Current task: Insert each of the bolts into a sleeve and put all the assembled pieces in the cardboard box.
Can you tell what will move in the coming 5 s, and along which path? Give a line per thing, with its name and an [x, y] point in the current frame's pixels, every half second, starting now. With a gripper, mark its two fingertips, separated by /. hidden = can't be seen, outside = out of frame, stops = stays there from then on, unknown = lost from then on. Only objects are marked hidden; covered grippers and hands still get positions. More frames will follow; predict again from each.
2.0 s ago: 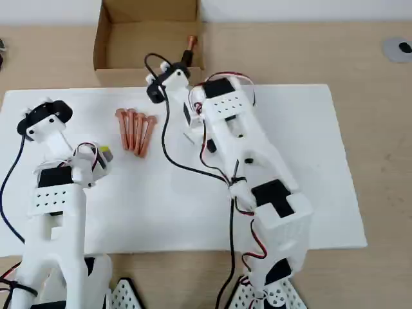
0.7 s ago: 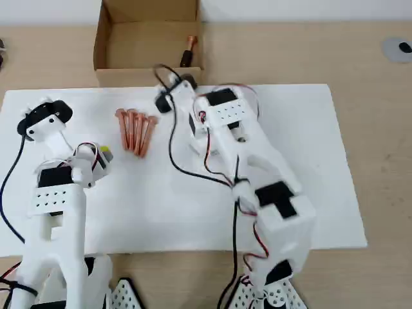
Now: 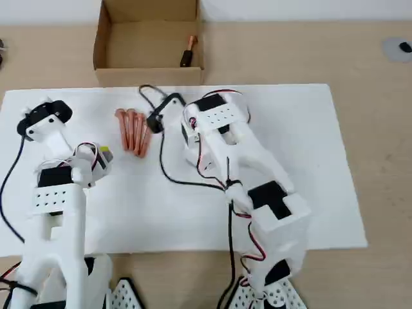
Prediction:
left gripper: [98, 158]/[111, 154] [98, 158]/[111, 154] [98, 158]/[111, 154] [98, 158]/[111, 154] [99, 159]/[111, 155] [99, 159]/[111, 155] [99, 159]/[111, 155] [99, 159]/[111, 155] [99, 159]/[111, 155] [99, 152]/[112, 149] [95, 140]/[114, 136]
right gripper: [197, 162]/[218, 142] [199, 164]/[215, 139] [199, 153]/[215, 133] [198, 152]/[214, 135] [201, 151]/[214, 137] [208, 147]/[220, 137] [207, 145]/[218, 136] [207, 142]/[217, 134] [206, 134]/[216, 127] [213, 133]/[223, 124] [224, 127]/[235, 118]

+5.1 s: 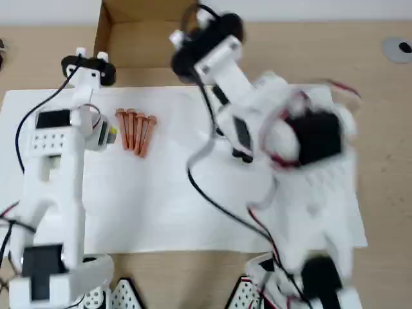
copper-coloured bolt: [122, 129] [122, 129] [122, 129] [122, 129] [115, 131] [115, 134] [109, 113] [94, 112] [88, 145] [87, 140] [108, 146]
black sleeve: hidden hidden hidden hidden hidden hidden hidden hidden [186, 159] [158, 179] [147, 190]
left gripper: [95, 138]/[114, 133] [103, 124]/[123, 118] [105, 124]/[126, 115] [106, 124]/[127, 113] [106, 123]/[118, 118] [111, 123]/[118, 122] [104, 100]/[113, 98] [88, 98]/[99, 95] [80, 133]/[90, 128] [74, 132]/[84, 127] [95, 138]/[106, 134]
right gripper: [226, 126]/[238, 117] [236, 144]/[248, 135] [243, 144]/[256, 135] [243, 144]/[256, 135] [243, 144]/[256, 135] [243, 144]/[256, 135] [239, 138]/[252, 129] [221, 147]/[234, 138] [180, 167]/[194, 156] [152, 185]/[165, 174] [142, 195]/[154, 183]

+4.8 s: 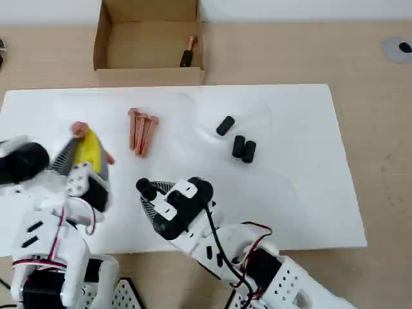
copper-coloured bolt: [92, 141] [132, 153] [129, 161] [127, 168] [127, 172] [132, 169] [137, 166] [144, 166] [149, 174] [146, 179] [147, 181]
black sleeve: [147, 189] [148, 191] [148, 191] [148, 191] [148, 191] [151, 188] [154, 185] [156, 184] [156, 185] [153, 185] hidden
left gripper: [78, 135]/[88, 129] [122, 144]/[133, 141] [117, 150]/[129, 148] [114, 157]/[126, 154] [115, 161]/[127, 159] [120, 159]/[132, 157] [126, 157]/[137, 155] [133, 158]/[145, 158] [138, 165]/[151, 168] [133, 170]/[148, 175] [109, 165]/[119, 167]
right gripper: [142, 194]/[154, 183] [142, 196]/[155, 183] [142, 196]/[155, 183] [142, 196]/[155, 183] [142, 196]/[155, 183] [145, 193]/[158, 181] [148, 190]/[160, 178] [150, 189]/[162, 177] [150, 190]/[162, 178] [147, 191]/[159, 178] [152, 179]/[160, 169]

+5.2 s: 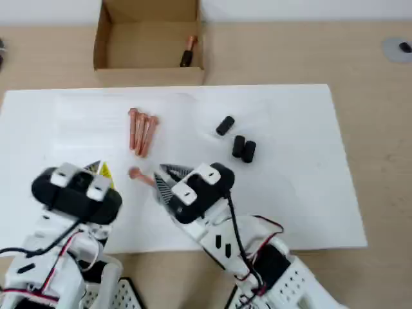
copper-coloured bolt: [149, 182] [157, 196] stops
left gripper: [99, 162]/[105, 163] [43, 147]/[59, 146] [42, 171]/[59, 165] [92, 174]/[115, 173] [99, 197]/[126, 192] [124, 180]/[147, 177] [127, 173]/[147, 162] [132, 188]/[153, 180] [133, 190]/[153, 184] [134, 189]/[153, 184] [137, 187]/[152, 184]
right gripper: [154, 173]/[161, 165] [156, 174]/[159, 169] [203, 151]/[207, 147] [207, 164]/[213, 159] [220, 155]/[226, 151] [219, 160]/[226, 155] stops

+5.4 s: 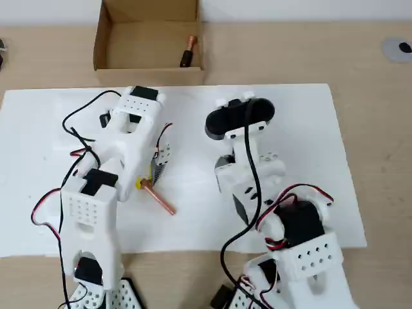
copper-coloured bolt: [157, 197] [138, 179] [130, 176] [132, 178] [133, 178] [133, 177] [130, 174] [126, 176] [115, 162] [100, 167] [92, 172]
left gripper: [140, 185]/[152, 184] [122, 167]/[134, 166] [114, 163]/[127, 162] [108, 162]/[132, 154] [116, 177]/[137, 164] [118, 176]/[138, 163] [116, 170]/[127, 164] [112, 171]/[122, 167] [105, 155]/[115, 152] [92, 158]/[102, 155] [84, 162]/[95, 158]
right gripper: [219, 160]/[226, 155] [219, 160]/[226, 155] [219, 160]/[226, 155] [221, 168]/[228, 163] [221, 170]/[229, 165] [221, 170]/[229, 165] [221, 170]/[229, 165] [221, 170]/[229, 165] [219, 157]/[226, 153] [210, 143]/[218, 139] [216, 128]/[229, 124]

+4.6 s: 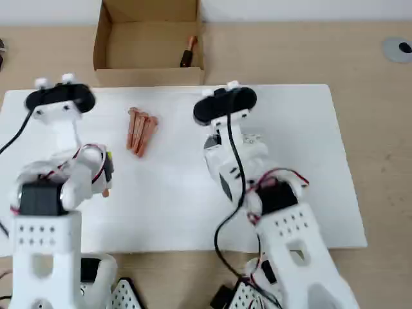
copper-coloured bolt: [97, 169] [91, 173] [91, 173] [92, 174] [93, 177] stops
left gripper: [89, 160]/[100, 156] [83, 162]/[94, 159] [83, 162]/[94, 159] [84, 163]/[94, 160] [86, 166]/[97, 163] [86, 167]/[97, 164] [86, 167]/[97, 164] [86, 168]/[97, 165] [85, 170]/[96, 167] [85, 169]/[96, 166] [84, 167]/[95, 164]
right gripper: [208, 140]/[216, 136] [218, 126]/[232, 121] [215, 122]/[237, 121] [210, 133]/[236, 132] [212, 132]/[237, 132] [210, 128]/[234, 129] [213, 120]/[235, 125] [213, 119]/[233, 125] [213, 121]/[231, 126] [214, 120]/[227, 124] [215, 118]/[228, 121]

